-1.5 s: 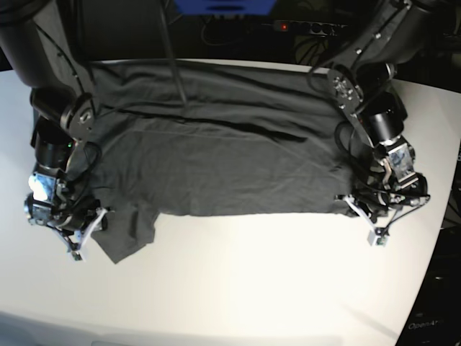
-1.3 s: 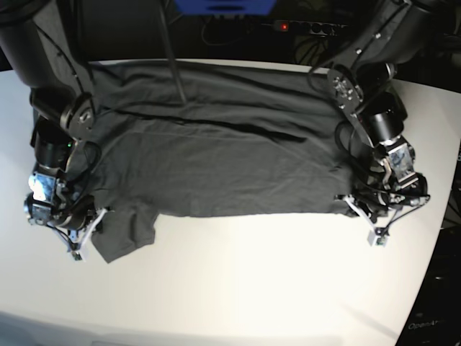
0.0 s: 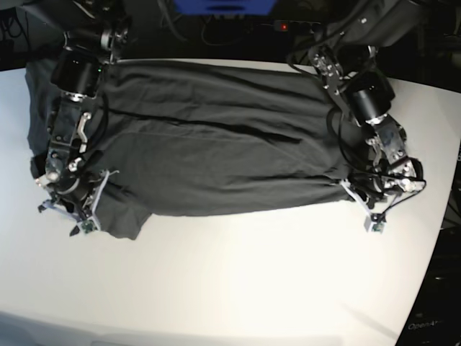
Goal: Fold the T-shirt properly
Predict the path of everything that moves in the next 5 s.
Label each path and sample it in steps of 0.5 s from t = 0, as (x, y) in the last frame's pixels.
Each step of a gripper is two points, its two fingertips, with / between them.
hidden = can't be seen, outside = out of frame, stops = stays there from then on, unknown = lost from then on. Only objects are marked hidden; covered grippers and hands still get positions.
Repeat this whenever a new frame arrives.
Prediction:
dark grey T-shirt: (194, 141) (198, 136) (202, 130) (204, 123) stops
robot's left gripper: (353, 188)/(351, 187) (371, 177)/(369, 176) (376, 183)/(374, 183) (389, 179)/(387, 179) (400, 173)/(398, 172) (370, 181)/(367, 180) (352, 219)/(334, 216) (324, 210)/(307, 207) (335, 208)/(317, 205) (332, 212)/(315, 209) (322, 213)/(305, 210)
robot's right gripper: (92, 206)/(91, 206) (78, 197)/(76, 198) (71, 196)/(70, 196) (60, 176)/(59, 177) (50, 162)/(48, 163) (53, 161)/(52, 162) (58, 162)/(57, 163) stops

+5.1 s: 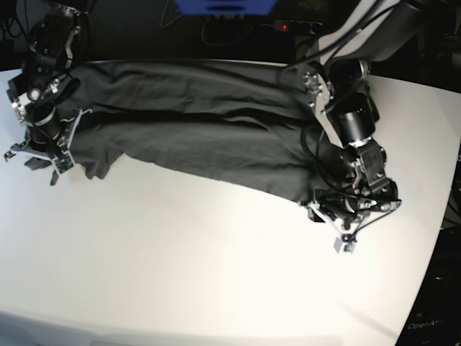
dark grey T-shirt: (207, 124) (206, 122) (205, 120) (204, 118) (202, 116) (200, 115) (194, 108) (194, 108) (193, 107) (190, 103) (191, 101)
robot's left gripper: (320, 212)/(307, 210) (329, 204)/(327, 203) (347, 200)/(345, 199) (363, 179)/(361, 179) (376, 182)/(374, 182) (365, 178)/(363, 177) (345, 157)/(343, 157) (343, 141)/(341, 140) (349, 123)/(347, 122) (344, 114)/(343, 113) (341, 111)/(339, 110)
robot's right gripper: (58, 161)/(56, 162) (58, 162)/(57, 162) (58, 162)/(56, 163) (63, 164)/(61, 164) (57, 163)/(56, 164) (45, 147)/(44, 147) (47, 144)/(46, 145) (49, 141)/(48, 142) (55, 139)/(54, 139) (48, 137)/(47, 137) (44, 137)/(43, 138)

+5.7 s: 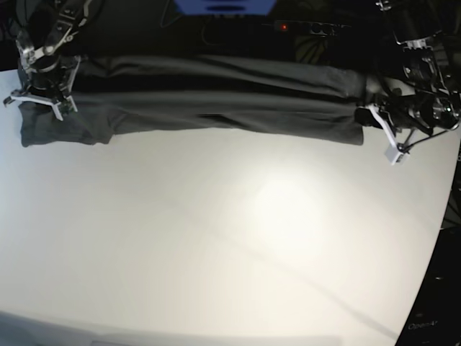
dark grey T-shirt: (192, 99) (191, 96) (190, 95) (189, 96) (186, 99) (182, 108) (177, 125) (173, 145) (179, 161) (183, 166) (181, 166)
robot's left gripper: (359, 118)/(357, 117) (358, 119)/(356, 119) (356, 120)/(355, 119) (355, 120)/(354, 119) (345, 122)/(344, 121) (340, 130)/(339, 130) (335, 142)/(334, 141) (317, 157)/(316, 156) (328, 174)/(327, 175) (342, 166)/(340, 166) (333, 167)/(332, 167)
robot's right gripper: (45, 105)/(43, 106) (28, 94)/(27, 95) (43, 106)/(42, 107) (57, 104)/(56, 104) (59, 108)/(58, 108) (70, 137)/(69, 137) (86, 168)/(85, 168) (85, 201)/(84, 201) (79, 213)/(78, 213) (51, 189)/(50, 189) (56, 204)/(55, 204)

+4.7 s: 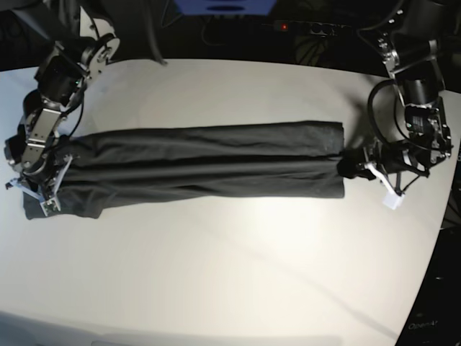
robot's left gripper: (340, 165)/(339, 166) (332, 167)/(331, 167) (332, 167)/(331, 167) (332, 167)/(331, 167) (332, 167)/(331, 167) (332, 167)/(331, 167) (332, 167)/(331, 167) (331, 167)/(330, 167) (332, 167)/(331, 167) (333, 166)/(324, 168) (339, 164)/(329, 166)
robot's right gripper: (50, 187)/(49, 187) (46, 208)/(45, 209) (32, 187)/(31, 187) (48, 165)/(46, 165) (42, 158)/(41, 158) (53, 154)/(22, 161) (10, 181)/(9, 181) (52, 177)/(51, 177) (65, 173)/(64, 173) stops

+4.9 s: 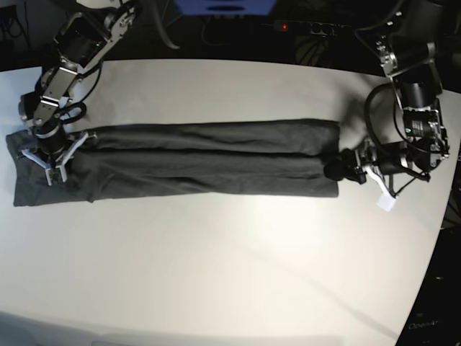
robot's left gripper: (336, 166)/(327, 168) (339, 164)/(329, 166) (320, 170)/(311, 172) (339, 170)/(330, 173) (337, 184)/(329, 188) (329, 159)/(320, 162) (328, 157)/(317, 158) (328, 157)/(319, 159) (360, 179)/(347, 178) (347, 198)/(334, 198) (347, 180)/(335, 187)

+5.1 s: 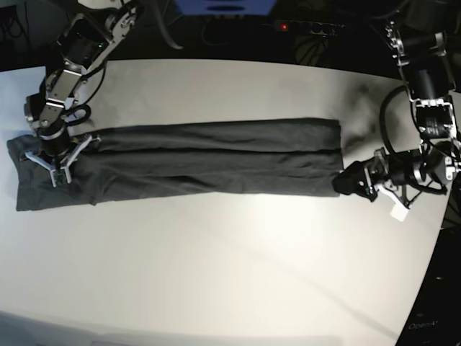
robot's left gripper: (347, 178)/(335, 186) (339, 189)/(321, 194) (343, 176)/(320, 173) (357, 175)/(335, 171) (357, 167)/(335, 165) (346, 168)/(326, 163) (342, 163)/(323, 155) (337, 156)/(319, 153) (315, 155)/(299, 152) (314, 145)/(312, 145) (321, 148)/(319, 148)

